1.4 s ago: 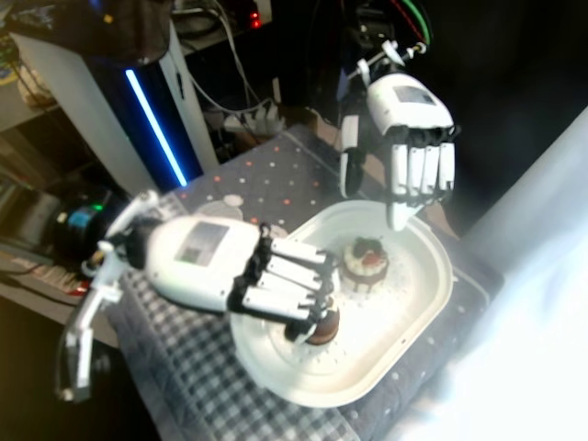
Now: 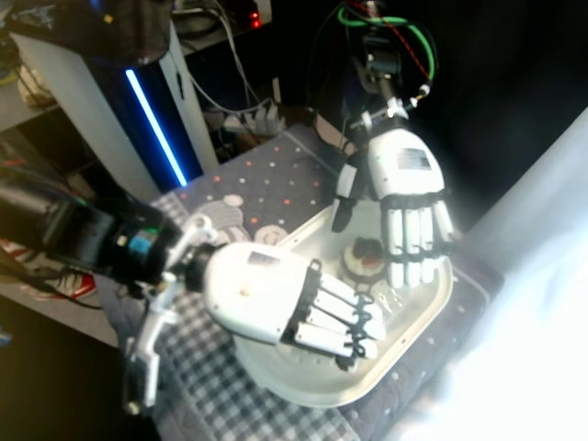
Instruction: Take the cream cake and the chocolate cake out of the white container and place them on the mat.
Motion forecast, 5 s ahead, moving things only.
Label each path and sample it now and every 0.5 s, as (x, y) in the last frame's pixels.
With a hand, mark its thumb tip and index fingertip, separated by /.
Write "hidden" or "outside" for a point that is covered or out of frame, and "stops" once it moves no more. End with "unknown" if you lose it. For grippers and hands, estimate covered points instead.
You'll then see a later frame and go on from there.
cream cake with fruit topping: (365, 265) (365, 265) (364, 263) (363, 262) (360, 245) (346, 216) (323, 180) (298, 170) (280, 177) (278, 181) (276, 185)
left robot hand: (308, 296)/(379, 319) (309, 304)/(366, 318) (308, 309)/(345, 317) (307, 308)/(335, 315) (292, 293)/(322, 302) (252, 269)/(285, 278) (199, 241)/(233, 250) (174, 229)/(204, 240) (167, 224)/(195, 242) (163, 213)/(193, 240) (158, 201)/(191, 239)
right robot hand: (338, 229)/(395, 285) (344, 239)/(390, 291) (347, 249)/(384, 285) (347, 252)/(381, 279) (345, 235)/(376, 264) (332, 205)/(358, 232) (311, 169)/(331, 192) (288, 158)/(305, 181) (275, 159)/(295, 185) (277, 149)/(311, 182) (279, 140)/(327, 179)

